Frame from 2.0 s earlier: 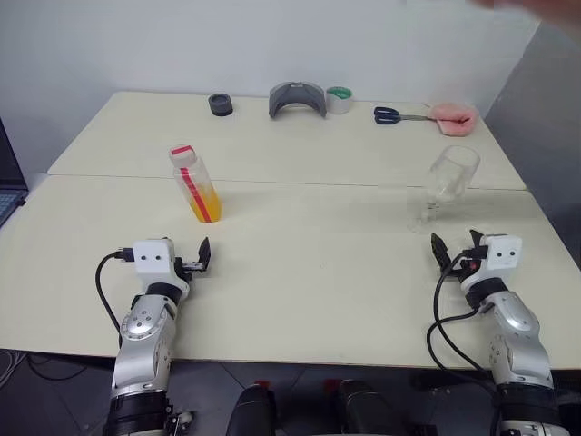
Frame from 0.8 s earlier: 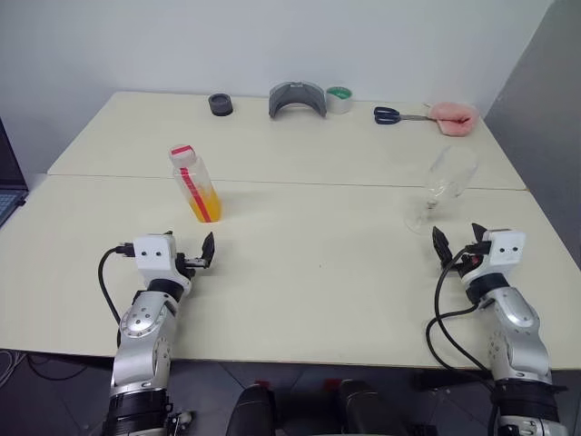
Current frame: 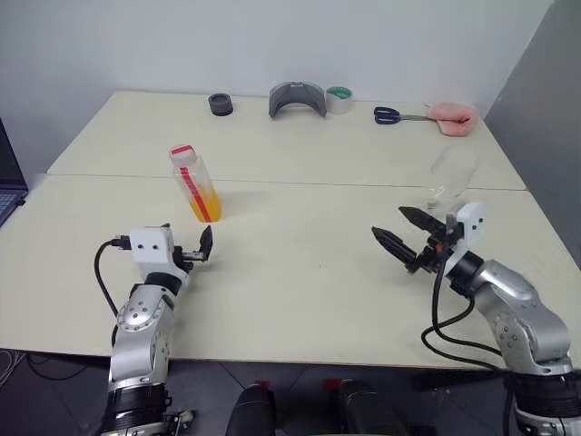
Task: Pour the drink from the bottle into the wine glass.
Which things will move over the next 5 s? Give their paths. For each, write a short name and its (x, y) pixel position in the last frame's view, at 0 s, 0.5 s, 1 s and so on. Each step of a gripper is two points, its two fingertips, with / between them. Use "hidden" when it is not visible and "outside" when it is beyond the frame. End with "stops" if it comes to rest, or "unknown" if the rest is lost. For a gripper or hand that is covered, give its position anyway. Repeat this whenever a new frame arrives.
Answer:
clear bottle with red stripe: (198, 185) (198, 185) (198, 185) (198, 185) (198, 185) (198, 185) (198, 185) (202, 184) (269, 187) (307, 197) (315, 193)
white bottle cap with red stripe: (183, 154) (183, 154) (183, 154) (183, 154) (183, 154) (183, 154) (183, 154) (190, 154) (267, 154) (310, 164) (318, 159)
left gripper: (168, 223)/(210, 225) (171, 213)/(212, 215) (172, 192)/(214, 196) (173, 172)/(215, 177) (175, 167)/(216, 172) (176, 163)/(217, 167) (177, 159)/(218, 163) (184, 159)/(213, 161) (260, 161)/(288, 168) (297, 175)/(328, 189) (306, 171)/(338, 184)
right gripper: (372, 227)/(399, 207) (363, 213)/(390, 188) (361, 213)/(388, 187) (358, 212)/(386, 186) (359, 211)/(388, 185) (362, 211)/(391, 186) (364, 210)/(394, 186) (365, 210)/(395, 186) (334, 165)/(366, 140) (300, 172)/(330, 145) (293, 168)/(325, 142)

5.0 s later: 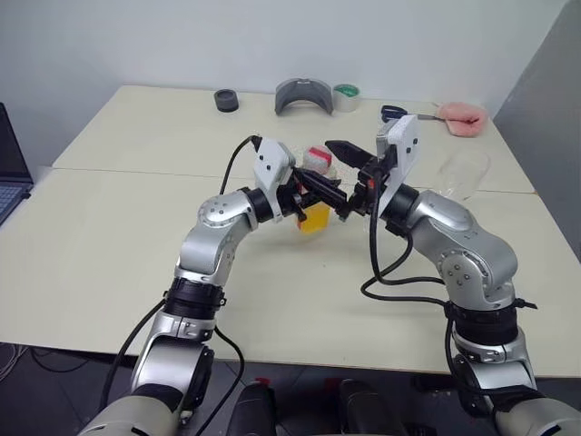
clear bottle with red stripe: (315, 193) (320, 194) (321, 198) (318, 203) (318, 219) (320, 200) (324, 203) (325, 203) (325, 204) (323, 202) (320, 198)
white bottle cap with red stripe: (318, 159) (323, 160) (327, 163) (325, 167) (323, 177) (323, 162) (330, 165) (330, 167) (331, 168) (329, 166) (325, 161)
left gripper: (306, 171)/(338, 184) (312, 172)/(344, 183) (314, 174)/(345, 188) (319, 178)/(347, 195) (334, 191)/(350, 218) (322, 173)/(350, 190) (321, 180)/(351, 196) (322, 181)/(352, 197) (324, 181)/(354, 198) (322, 178)/(352, 196) (319, 174)/(348, 191)
right gripper: (293, 168)/(325, 142) (297, 169)/(326, 144) (306, 158)/(324, 145) (310, 163)/(323, 145) (328, 172)/(332, 132) (320, 158)/(353, 128) (301, 171)/(334, 140) (299, 176)/(331, 144) (310, 165)/(330, 147) (313, 164)/(334, 144) (313, 166)/(340, 139)

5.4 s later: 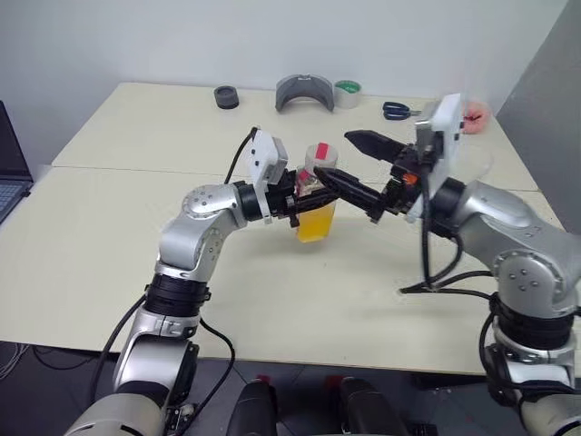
white bottle cap with red stripe: (321, 158) (327, 150) (330, 153) (330, 153) (330, 152) (330, 151) (330, 151) (335, 130) (366, 139) (410, 215) (419, 237)
left gripper: (316, 171)/(345, 188) (321, 166)/(350, 181) (324, 168)/(354, 183) (325, 168)/(355, 183) (324, 167)/(354, 182) (324, 167)/(354, 182) (324, 167)/(354, 183) (325, 168)/(355, 183) (326, 169)/(356, 185) stops
right gripper: (313, 168)/(344, 134) (306, 151)/(343, 124) (316, 154)/(353, 127) (338, 152)/(375, 125) (343, 158)/(379, 131) (324, 161)/(358, 134) (310, 156)/(338, 133) (314, 132)/(339, 113) (347, 141)/(372, 125) (396, 213)/(418, 205) (406, 235)/(428, 231)

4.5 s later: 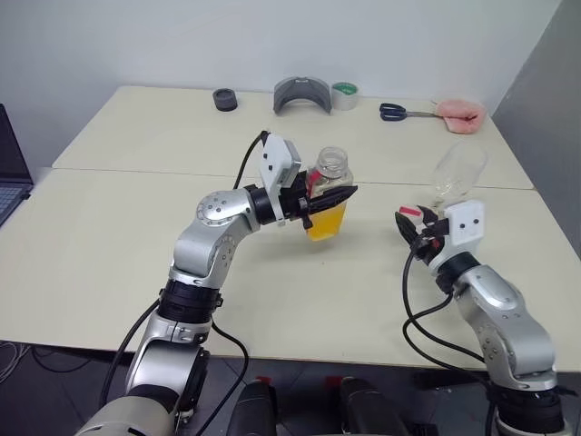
clear bottle with red stripe: (328, 194) (328, 194) (329, 191) (281, 160) (229, 153) (219, 172) (217, 179) (215, 180) (214, 181) (211, 181) (209, 181)
white bottle cap with red stripe: (410, 215) (419, 237) (424, 242) stops
left gripper: (328, 172)/(358, 187) (328, 172)/(358, 187) (329, 169)/(359, 185) (275, 140)/(305, 147) (214, 130)/(243, 131) (201, 147)/(231, 148) (196, 161)/(231, 163) (191, 174)/(231, 178) (229, 205)/(261, 223) (269, 217)/(293, 248) (277, 215)/(300, 246)
right gripper: (396, 213)/(418, 205) (406, 235)/(428, 231) (399, 233)/(434, 223) (353, 194)/(382, 165) (328, 198)/(352, 164) (323, 197)/(347, 163) (325, 202)/(348, 168) (327, 211)/(351, 177) (365, 231)/(394, 209) (399, 227)/(434, 218) (404, 210)/(442, 204)

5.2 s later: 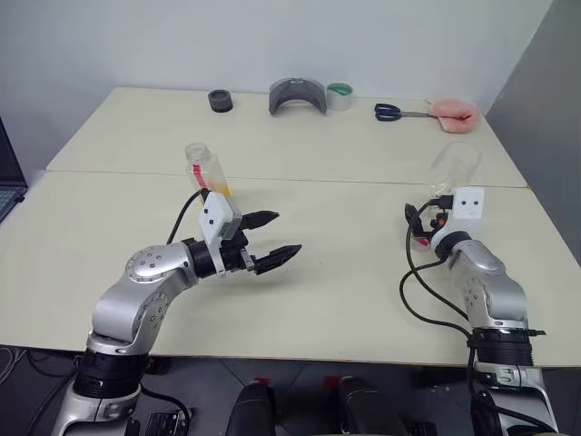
clear wine glass: (446, 183) (445, 182) (414, 168) (342, 160) (301, 176) (300, 177) (300, 177) (303, 177) stops
left gripper: (280, 214)/(302, 245) (281, 212)/(303, 244) (263, 222)/(289, 251) (223, 241)/(255, 265) (198, 242)/(236, 262) (186, 229)/(225, 247) (172, 213)/(213, 225) (174, 194)/(214, 204) (178, 176)/(218, 184) (188, 167)/(227, 173) (193, 168)/(221, 173)
right gripper: (407, 203)/(445, 198) (418, 200)/(446, 194) (395, 189)/(408, 185) (328, 182)/(341, 179) (292, 197)/(310, 188) (310, 211)/(335, 189) (342, 225)/(359, 195) (334, 222)/(350, 191) (327, 218)/(343, 187) (324, 215)/(341, 184) (322, 212)/(341, 181)

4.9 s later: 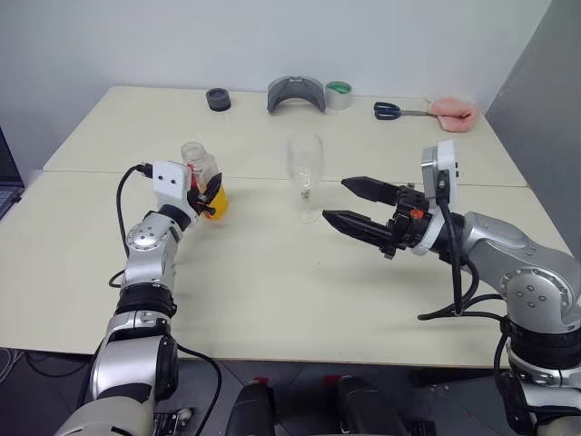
clear bottle with red stripe: (204, 181) (217, 162) (234, 139) (251, 123) (262, 123) (262, 114) (264, 110) (264, 103) (264, 98) (263, 96) (263, 92)
left gripper: (193, 168)/(221, 173) (212, 148)/(238, 158) (234, 122)/(258, 141) (255, 104)/(275, 131) (265, 103)/(275, 134) (271, 96)/(271, 127) (273, 93)/(270, 123) (276, 87)/(269, 117) (277, 82)/(268, 112) (276, 79)/(267, 109) (277, 76)/(268, 106)
right gripper: (322, 213)/(341, 181) (322, 209)/(345, 177) (322, 206)/(349, 173) (320, 203)/(351, 169) (320, 203)/(352, 170) (320, 203)/(352, 170) (321, 201)/(353, 169) (323, 198)/(355, 166) (325, 195)/(359, 163) stops

